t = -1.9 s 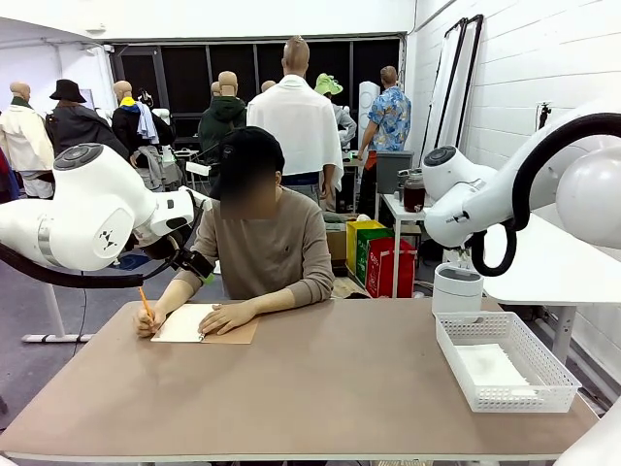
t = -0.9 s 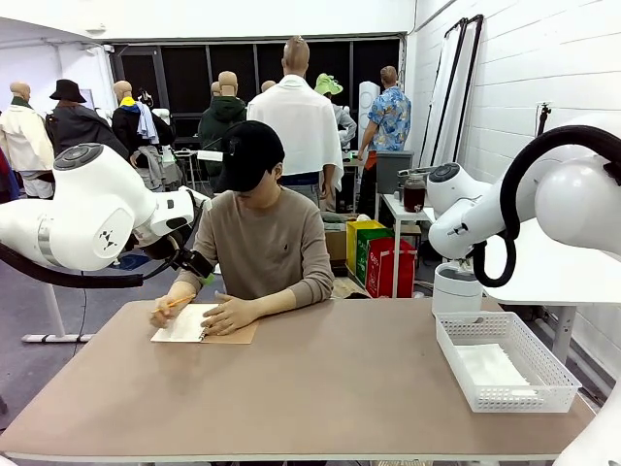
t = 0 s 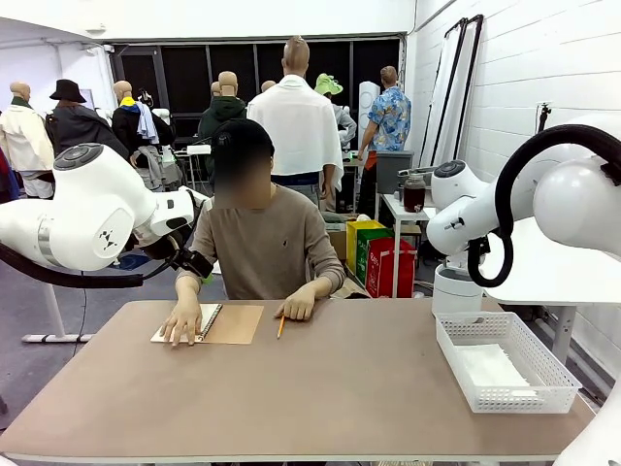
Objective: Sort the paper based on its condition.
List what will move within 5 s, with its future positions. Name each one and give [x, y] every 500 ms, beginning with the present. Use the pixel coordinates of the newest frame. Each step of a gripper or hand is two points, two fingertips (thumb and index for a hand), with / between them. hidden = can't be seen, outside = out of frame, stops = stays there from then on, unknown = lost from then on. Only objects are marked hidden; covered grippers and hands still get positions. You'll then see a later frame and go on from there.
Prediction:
white sheet of paper: [185, 322] [188, 319] [193, 315] [199, 310] [211, 294] [223, 278] [229, 275] [234, 276] [234, 277] [235, 282] [241, 276]
hand on the left: [198, 330]/[191, 344] [196, 326]/[192, 335] [201, 324]/[196, 334] [215, 312]/[211, 319] [228, 286]/[228, 292] [241, 260]/[246, 266] [238, 261]/[243, 267] [232, 269]/[234, 275] [222, 274]/[229, 284] [225, 277]/[231, 289] [235, 277]/[235, 286]
hand on the right: [284, 307]/[276, 317] [238, 303]/[229, 314] [221, 312]/[207, 333] [221, 313]/[207, 334] [221, 314]/[207, 335] [221, 314]/[207, 335] [230, 301]/[219, 317] [242, 284]/[235, 294] [248, 280]/[244, 286] [248, 281]/[242, 289] [254, 271]/[242, 287]
robot's right gripper: [477, 262]/[447, 265] [474, 258]/[441, 260] [472, 258]/[440, 260] [474, 257]/[442, 260] [471, 252]/[440, 254] [470, 251]/[439, 254] [471, 251]/[439, 254] [449, 244]/[417, 247] [423, 244]/[392, 252] [416, 255]/[388, 265] [416, 253]/[387, 263]

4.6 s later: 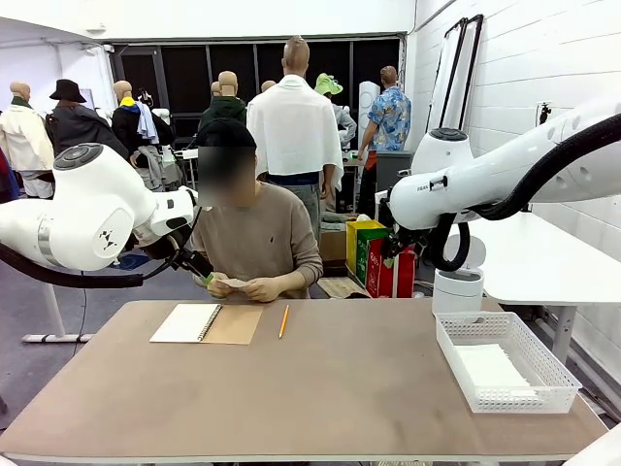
white sheet of paper: [235, 282] [243, 275] [235, 272] [234, 270] [234, 269] hidden [228, 258] [229, 264] [246, 279] [278, 313] [303, 347]
hand on the left: [226, 278]/[232, 289] [238, 277]/[236, 285] [231, 273]/[237, 285] [231, 268]/[240, 279] [231, 264]/[242, 271] [223, 243]/[239, 251] [219, 246]/[232, 254] [225, 260]/[230, 268] [220, 259]/[223, 268] [212, 267]/[213, 276] [211, 286]/[207, 293]
hand on the right: [247, 282]/[242, 289] [256, 268]/[243, 286] [242, 270]/[230, 282] [239, 260]/[226, 267] [241, 250]/[226, 256] [236, 249]/[219, 256] [229, 246]/[215, 261] [231, 246]/[221, 258] [245, 265]/[241, 279] [266, 288]/[263, 302] [283, 300]/[277, 311]
robot's right gripper: [416, 255]/[388, 265] [415, 253]/[386, 262] [403, 257]/[373, 265] [394, 268]/[365, 278] stops

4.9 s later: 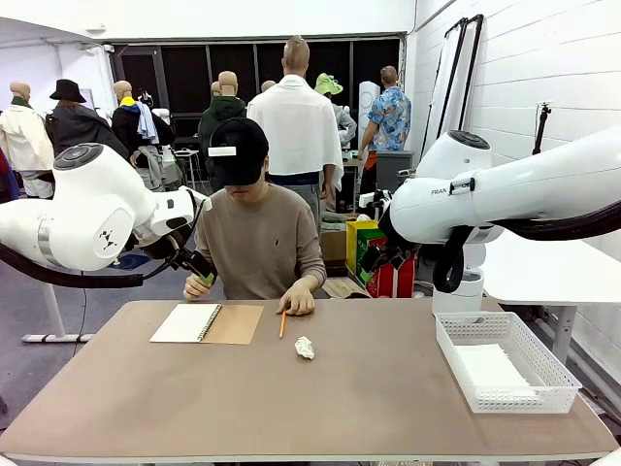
hand on the left: [210, 284]/[206, 291] [212, 287]/[209, 294] [213, 285]/[210, 294] [215, 288]/[211, 296] [215, 293]/[212, 300] [218, 298]/[213, 306] stops
hand on the right: [285, 301]/[278, 312] [280, 300]/[273, 309] [279, 300]/[272, 308] [261, 297]/[255, 305] [231, 293]/[227, 300] [228, 297]/[222, 305] stops
robot's right gripper: [393, 267]/[365, 277] [393, 267]/[365, 277] [385, 270]/[358, 281] [360, 291]/[334, 303] [347, 304]/[322, 315] [346, 303]/[321, 315] [337, 309]/[312, 320] [322, 322]/[297, 333] [315, 336]/[292, 346] [315, 341]/[292, 351] [313, 344]/[294, 352]

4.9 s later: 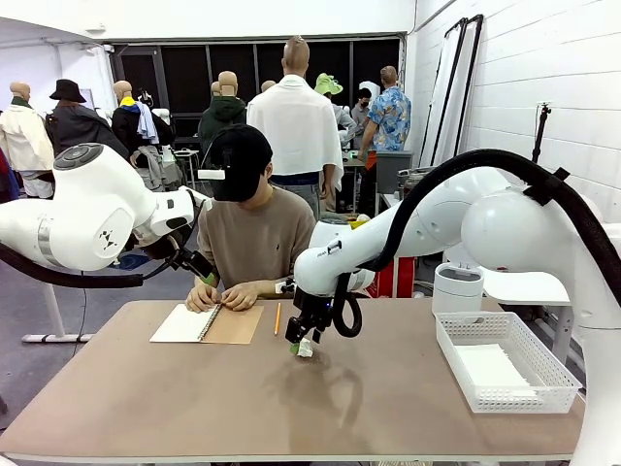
white sheet of paper: [303, 348] [303, 348] [303, 348] [332, 308] [390, 284] [401, 282] [404, 282] [436, 269] [456, 262] [463, 262] [463, 263]
hand on the left: [218, 296]/[213, 305] [218, 301]/[211, 309] [218, 307]/[209, 313] stops
robot's right gripper: [315, 343]/[293, 352] [308, 348]/[298, 353] [305, 349]/[299, 351] [335, 311]/[328, 313] [395, 285]/[387, 287] [406, 284]/[398, 285] [409, 284]/[401, 285] [440, 268]/[432, 268] [461, 263]/[453, 262] [467, 269]/[459, 269] [469, 270]/[461, 269]

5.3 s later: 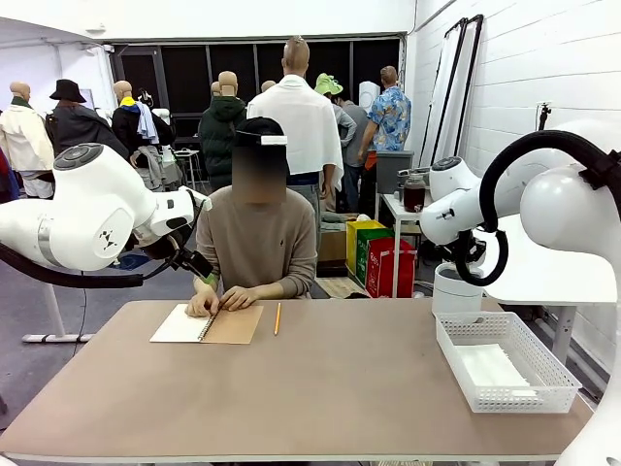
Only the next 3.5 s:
robot's right gripper: [468, 269]/[459, 269] [472, 270]/[448, 268] [476, 269]/[444, 266] [472, 264]/[440, 262] [470, 261]/[438, 259] [470, 262]/[438, 260] [470, 262]/[438, 260] [458, 259]/[425, 258]

